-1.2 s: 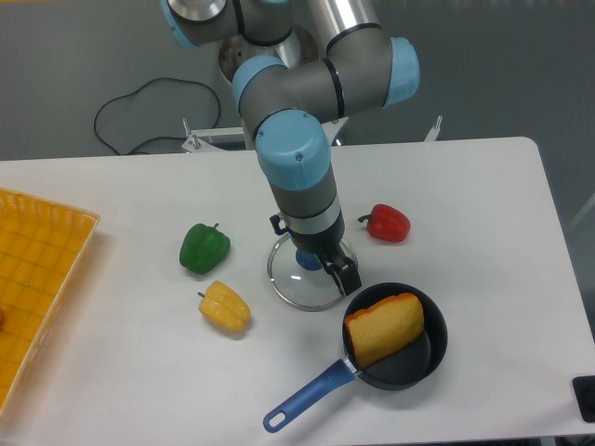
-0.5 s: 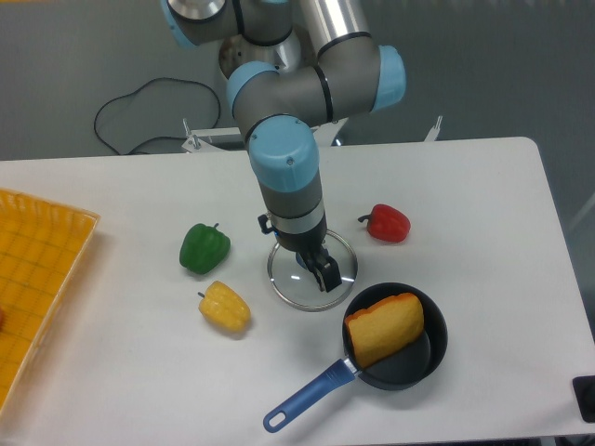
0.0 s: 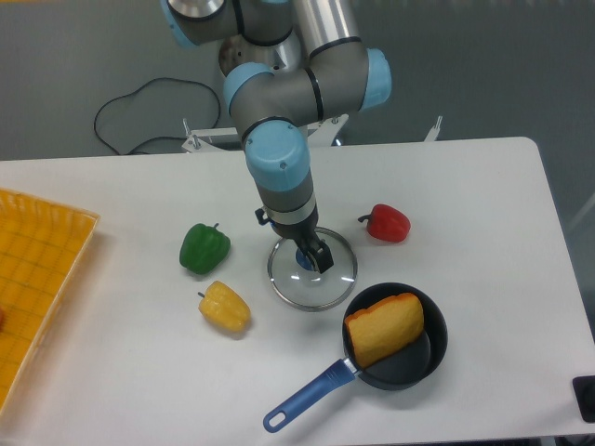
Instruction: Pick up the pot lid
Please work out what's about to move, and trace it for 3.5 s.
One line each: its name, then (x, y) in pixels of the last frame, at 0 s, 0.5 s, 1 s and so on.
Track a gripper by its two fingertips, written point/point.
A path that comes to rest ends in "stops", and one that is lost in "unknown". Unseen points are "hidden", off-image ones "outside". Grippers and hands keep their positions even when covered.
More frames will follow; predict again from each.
gripper: (316, 264)/(286, 229) (324, 274)/(299, 236) (328, 271)/(301, 237) (326, 270)/(296, 239) (326, 270)/(296, 241) (321, 268)/(304, 251) (318, 266)/(307, 255) (316, 262)/(306, 251)

